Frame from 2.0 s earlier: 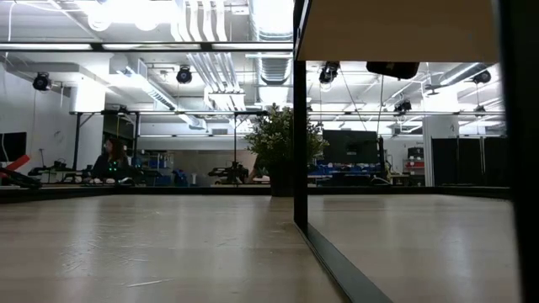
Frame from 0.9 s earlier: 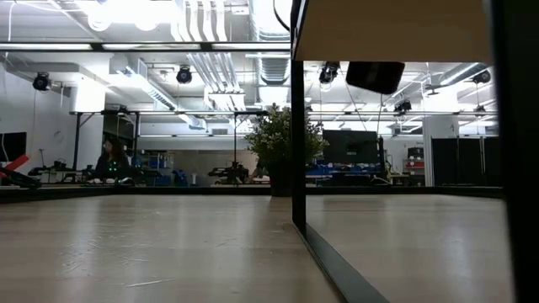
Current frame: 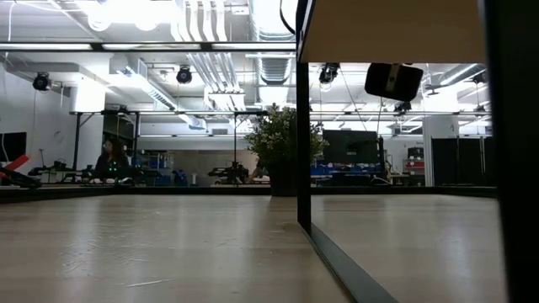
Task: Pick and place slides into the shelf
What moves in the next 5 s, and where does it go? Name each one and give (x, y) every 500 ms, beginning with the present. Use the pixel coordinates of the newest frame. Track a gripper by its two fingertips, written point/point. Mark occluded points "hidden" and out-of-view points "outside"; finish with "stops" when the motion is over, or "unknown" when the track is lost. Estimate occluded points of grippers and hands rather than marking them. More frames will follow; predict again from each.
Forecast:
robot's right gripper: (393, 32)/(392, 38) (381, 36)/(380, 42) (384, 53)/(383, 58) (388, 63)/(387, 69) (385, 45)/(382, 57) (387, 23)/(380, 47) (383, 16)/(372, 57) (363, 27)/(355, 72) (351, 11)/(343, 51) outside outside

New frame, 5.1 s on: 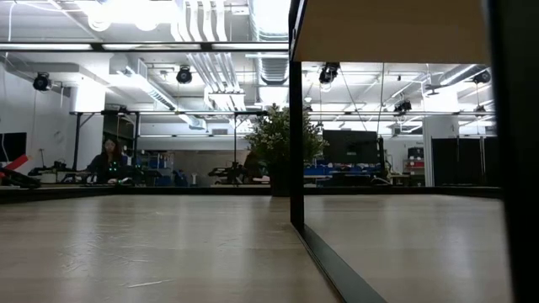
robot's left gripper: outside outside outside outside outside outside (107, 4)/(107, 4) (106, 4)/(106, 4) (105, 19)/(105, 19) (100, 48)/(100, 48) (121, 18)/(121, 18)

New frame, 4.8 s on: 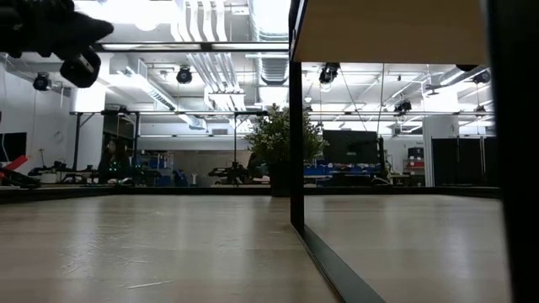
robot's left gripper: (115, 36)/(115, 36) (122, 24)/(122, 24) (119, 69)/(119, 69) (105, 91)/(105, 91) (106, 99)/(106, 99) (120, 84)/(120, 84) (120, 91)/(120, 91) stops
robot's right gripper: outside outside (476, 35)/(476, 35) (480, 54)/(480, 54) (479, 68)/(479, 68) stops

